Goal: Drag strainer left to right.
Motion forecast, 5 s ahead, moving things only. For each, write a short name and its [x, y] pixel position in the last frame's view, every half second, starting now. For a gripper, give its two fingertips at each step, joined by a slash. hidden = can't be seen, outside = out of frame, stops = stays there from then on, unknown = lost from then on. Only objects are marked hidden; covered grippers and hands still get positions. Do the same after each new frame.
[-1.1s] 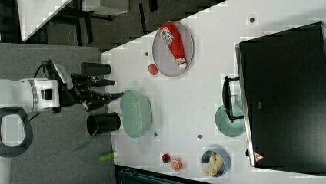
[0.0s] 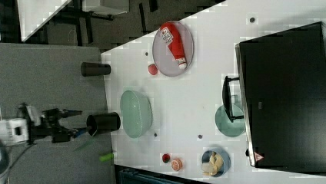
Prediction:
green oval strainer: [136, 114] [136, 114] [136, 114] [137, 114] [139, 113] [144, 112] [153, 111] [162, 111] [171, 110] [180, 109] [190, 108]
robot gripper: [83, 112]/[91, 128] [102, 108]/[106, 126] [122, 105]/[123, 124] [138, 104]/[140, 122] [141, 102]/[144, 120] [147, 100]/[150, 120] [157, 99]/[159, 120] [167, 99]/[169, 120] [177, 98]/[179, 120] [189, 96]/[190, 119] [201, 94]/[201, 118]

